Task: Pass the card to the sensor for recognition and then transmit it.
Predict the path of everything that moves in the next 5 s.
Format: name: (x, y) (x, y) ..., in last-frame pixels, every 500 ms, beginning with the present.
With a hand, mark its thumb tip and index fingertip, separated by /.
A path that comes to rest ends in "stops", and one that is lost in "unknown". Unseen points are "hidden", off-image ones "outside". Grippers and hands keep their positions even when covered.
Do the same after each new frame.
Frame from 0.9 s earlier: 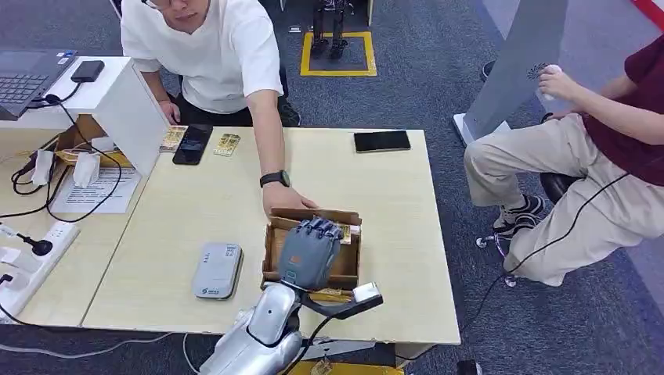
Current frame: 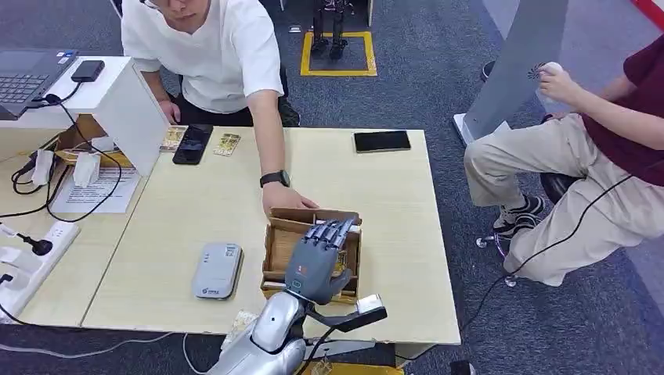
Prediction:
cardboard box with dividers: (312, 254) (312, 253) (313, 247) (309, 240) stops
gold printed card: (329, 292) (329, 291) (331, 280) (325, 272) (323, 269) hidden hidden (322, 273) stops
white handheld controller: (550, 80) (551, 73) (560, 79) (573, 94) (574, 101) (563, 102) (552, 101) (547, 102) (550, 101) stops
robot hand: (349, 272)/(353, 218) (342, 265)/(337, 207) (312, 243)/(283, 184) (322, 272)/(306, 215) (328, 298)/(326, 244) (334, 310)/(342, 260) (334, 305)/(346, 255) (323, 284)/(328, 229) (323, 285)/(326, 230) (327, 290)/(330, 235) (333, 294)/(335, 238)
white-shirted person's right hand (as seen in image): (270, 219)/(294, 222) (282, 211)/(298, 214) (297, 207)/(310, 208) (280, 202)/(298, 207) (273, 200)/(293, 206) stops
maroon-shirted person's left hand: (548, 67)/(538, 71) (548, 61)/(538, 65) (559, 68)/(548, 69) (570, 82)/(560, 83) (571, 89)/(562, 90) (561, 89)/(552, 91) (549, 89)/(539, 92) (544, 91)/(533, 95) (549, 90)/(539, 94) stops

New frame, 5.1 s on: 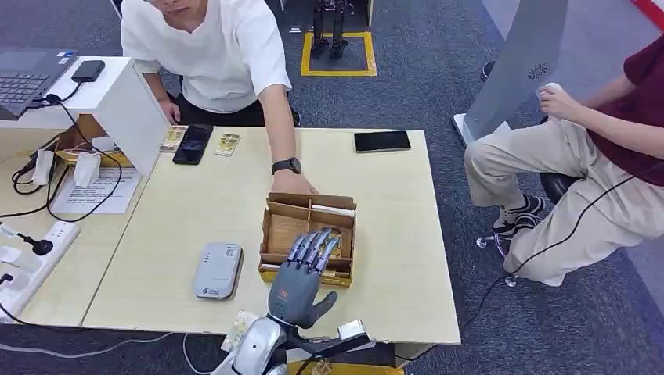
gold printed card: (322, 273) (324, 275) (325, 276) hidden hidden hidden (267, 229) (216, 203) (176, 183) (188, 178) (229, 142)
white handheld controller: (552, 99) (548, 102) (546, 103) (551, 98) (547, 91) (536, 83) (526, 76) (516, 77) (508, 79) (514, 78) (534, 80)
robot hand: (334, 294)/(336, 238) (333, 293)/(338, 238) (329, 288)/(336, 237) (333, 284)/(338, 266) (320, 271)/(322, 261) (293, 249)/(290, 240) (266, 227)/(257, 219) (219, 203)/(207, 197) (183, 185)/(166, 180) (192, 190)/(161, 181) (202, 190)/(135, 172)
white-shirted person's right hand (as seen in image): (273, 202)/(295, 208) (274, 203)/(300, 208) (275, 203)/(302, 208) (276, 205)/(305, 209) (275, 195)/(299, 202) (273, 177)/(288, 189) (272, 160)/(276, 177) (227, 167)/(231, 179) (193, 174)/(196, 182) (203, 170)/(205, 175) (237, 134)/(231, 134)
maroon-shirted person's left hand: (550, 88)/(541, 91) (545, 90)/(536, 94) (544, 91)/(534, 95) (549, 85)/(540, 88) (547, 79)/(535, 84) (539, 73)/(522, 82) (530, 66)/(509, 79) (520, 67)/(500, 82) (512, 68)/(492, 84) (519, 68)/(496, 84) (538, 69)/(515, 84)

